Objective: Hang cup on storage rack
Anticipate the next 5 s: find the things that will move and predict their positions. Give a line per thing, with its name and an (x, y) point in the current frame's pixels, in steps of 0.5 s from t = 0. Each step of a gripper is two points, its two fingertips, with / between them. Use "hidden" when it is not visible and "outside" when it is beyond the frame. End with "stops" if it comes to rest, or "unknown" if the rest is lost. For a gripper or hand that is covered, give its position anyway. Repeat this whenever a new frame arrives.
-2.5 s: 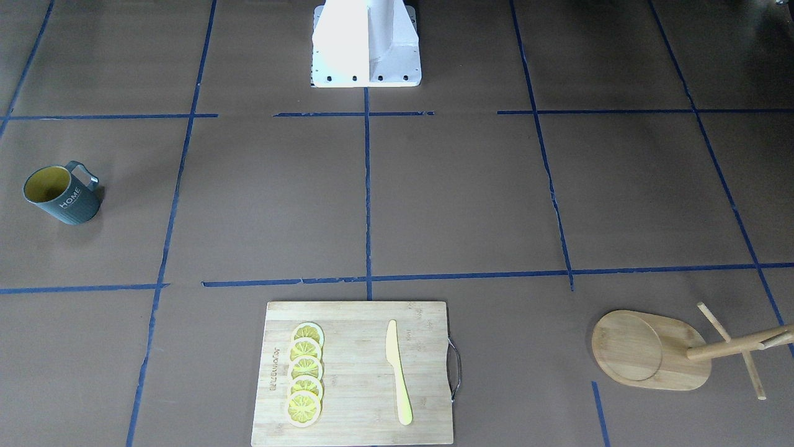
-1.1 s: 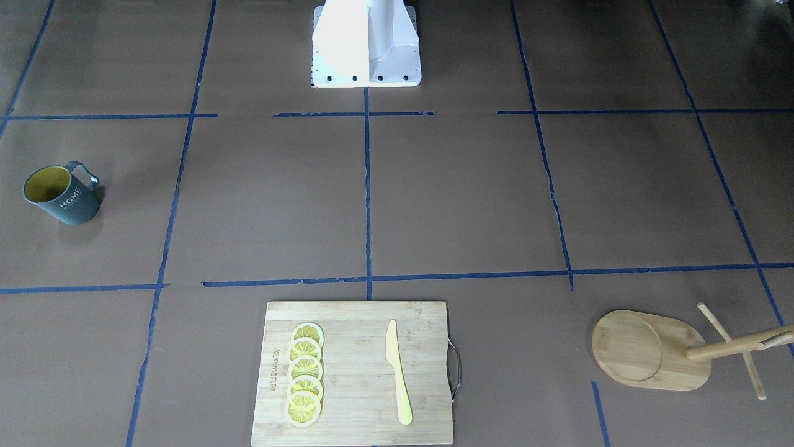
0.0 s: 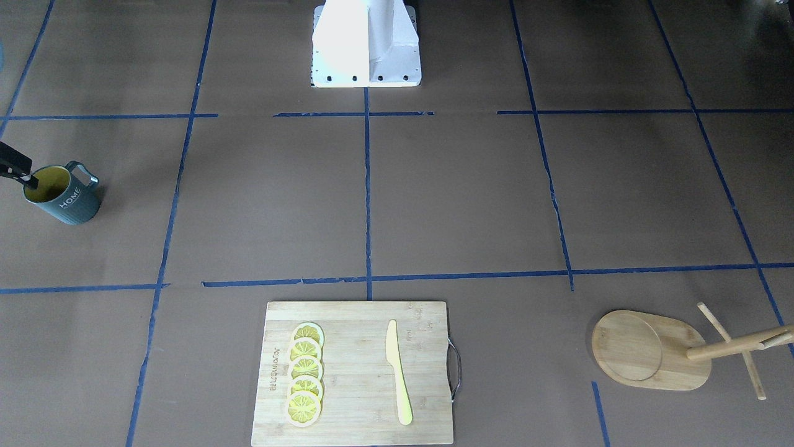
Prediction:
blue mug with yellow interior: (63, 194) (63, 194) (63, 194) (120, 184) (235, 164) (318, 173) (363, 184) stops
robot's left gripper: outside outside outside outside outside outside outside/(793, 156) outside/(786, 156) (746, 182)/(699, 163) (610, 182)/(569, 153) (511, 177)/(472, 149)
robot's right gripper: (41, 183)/outside (49, 177)/(3, 183) (50, 190)/(18, 194) (55, 187)/(52, 187) (192, 168)/(190, 168) (319, 170)/(317, 170) (345, 182)/(343, 182) (356, 183)/(341, 182) (328, 174)/(284, 170) (248, 180)/(201, 176) (180, 193)/(131, 190)

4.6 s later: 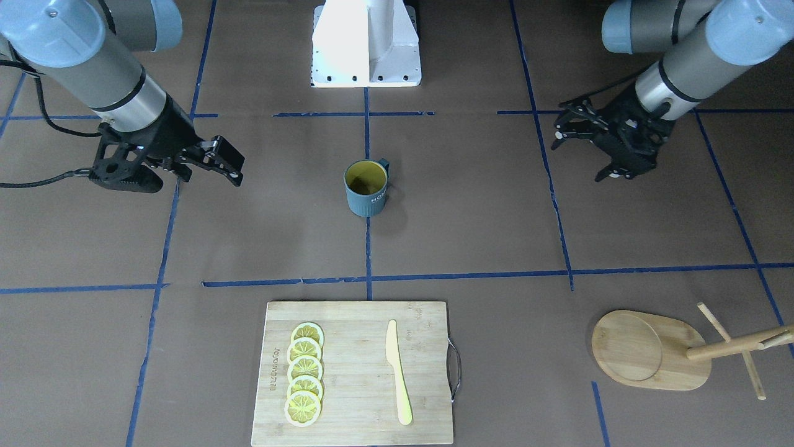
blue mug with yellow interior: (367, 187) (367, 187) (367, 187) (367, 187) (367, 187) (367, 187) (368, 187) (373, 184) (435, 227) (510, 269) (609, 308)
robot's left gripper: (589, 177)/(549, 147) (494, 176)/(456, 149) (427, 175)/(394, 148) (402, 180)/(370, 152) (399, 184)/(369, 160) (396, 187)/(370, 166) (383, 180)/(372, 171) (382, 174)/(374, 168) (432, 212)/(423, 206) (514, 257)/(508, 254) (583, 281)/(584, 282)
robot's right gripper: (235, 183)/(187, 179) (169, 195)/(120, 192) (136, 204)/(86, 200) (133, 206)/(83, 202) stops

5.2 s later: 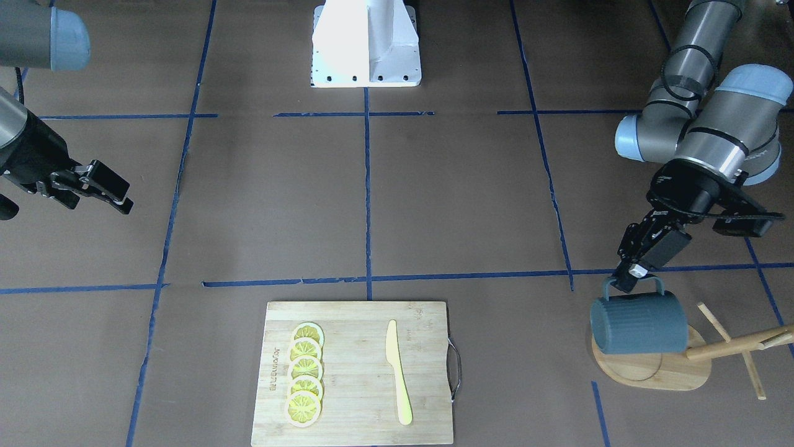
blue mug with yellow interior: (639, 320) (677, 334) (715, 347) (738, 354) (745, 354) stops
robot's left gripper: (604, 287)/(609, 289) (665, 302)/(678, 305) (700, 315)/(717, 317) (718, 322)/(735, 325) (725, 322)/(742, 325) (738, 324)/(754, 328) (731, 320)/(766, 328) (716, 296)/(790, 310) (720, 265)/(774, 264) (746, 255)/(756, 240) outside/(781, 251)
robot's right gripper: (129, 209)/(78, 204) (127, 210)/(76, 205) (127, 210)/(76, 205) (128, 211)/(76, 206) (130, 209)/(79, 205) (135, 208)/(83, 204) (137, 207)/(86, 203) (141, 205)/(90, 202) (141, 205)/(90, 202) (145, 203)/(94, 200) (126, 193)/(74, 191)

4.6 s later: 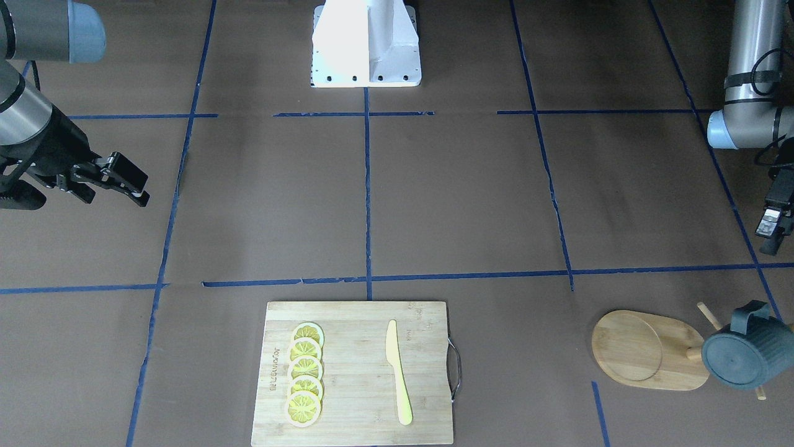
robot's left gripper: (756, 256)/(757, 240) outside/(793, 254) outside outside outside/(784, 173) outside/(762, 163) outside outside outside outside outside
robot's right gripper: (145, 202)/(94, 199) (112, 192)/(60, 191) (33, 199)/outside outside outside outside outside outside outside outside outside

